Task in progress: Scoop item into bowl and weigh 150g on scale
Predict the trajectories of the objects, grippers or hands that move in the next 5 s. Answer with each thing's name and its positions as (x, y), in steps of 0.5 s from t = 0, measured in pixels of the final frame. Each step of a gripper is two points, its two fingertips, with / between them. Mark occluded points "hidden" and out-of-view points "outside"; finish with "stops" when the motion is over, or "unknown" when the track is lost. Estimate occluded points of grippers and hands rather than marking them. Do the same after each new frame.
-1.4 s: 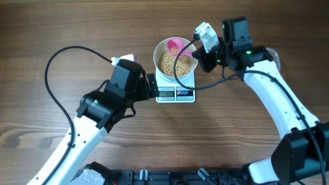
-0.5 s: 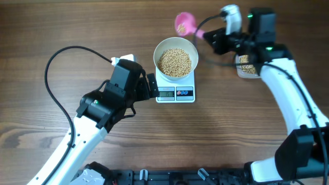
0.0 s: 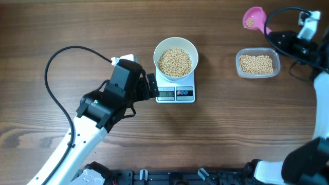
pink scoop: (257, 21) (254, 31) (251, 42) (234, 45) (207, 43) (181, 42) (185, 40) (220, 33) (262, 52) (263, 61) (259, 67)
robot's right gripper: (271, 35)/(271, 36) (287, 61)/(287, 61) (275, 57)/(276, 57) (238, 29)/(238, 29) (203, 44)/(203, 44) (198, 49)/(198, 49) (194, 51)/(194, 51) (252, 33)/(252, 33) (273, 59)/(273, 59) (269, 64)/(270, 65) (251, 63)/(269, 78)

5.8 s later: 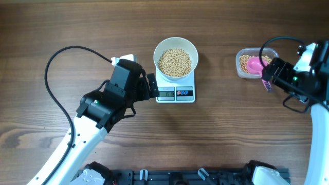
robot's right gripper: (263, 70)/(288, 84) (264, 81)/(295, 89) (263, 80)/(292, 88) (266, 55)/(299, 58) (250, 82)/(282, 81) (245, 92)/(278, 89) (243, 93)/(275, 90) (239, 96)/(270, 92) stops

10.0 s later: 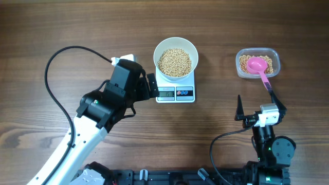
robot's right gripper: (239, 96)/(269, 92) (239, 96)/(269, 92) (239, 96)/(269, 92) (239, 96)/(269, 92) (245, 91)/(279, 87) (280, 69)/(325, 75) (283, 11)/outside (248, 20)/(275, 9) (266, 48)/(294, 58) (276, 74)/(288, 89) (268, 80)/(276, 95)

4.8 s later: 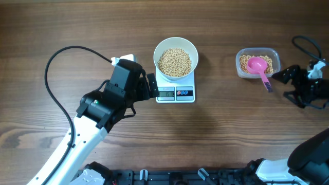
pink scoop: (259, 69) (259, 69) (259, 69) (259, 69) (259, 69) (258, 68) (260, 66) (261, 63) (263, 61) (256, 29) (240, 14)
robot's right gripper: (273, 76)/(283, 93) (269, 79)/(274, 91) (269, 84)/(275, 97) (267, 81)/(269, 89) (267, 79)/(268, 88) (265, 82)/(266, 90) (266, 81)/(266, 83) (264, 81)/(264, 81) (272, 71)/(272, 71) (273, 45)/(273, 45) (250, 26)/(250, 26)

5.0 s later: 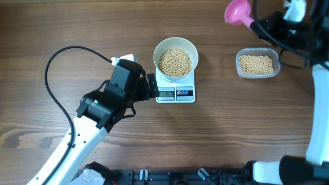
pink scoop: (240, 14) (209, 29) (185, 41) (179, 45) (180, 45) (177, 50) (175, 55) (180, 53) (182, 52) stops
robot's right gripper: (250, 26)/(250, 26) (211, 39)/(211, 39) (193, 47)/(193, 47) (189, 43)/(189, 43) (191, 46)/(191, 46) (186, 53)/(186, 52) (185, 60)/(185, 60) (192, 55)/(193, 55) (193, 53)/(193, 53) (196, 53)/(196, 52) (195, 51)/(195, 51)

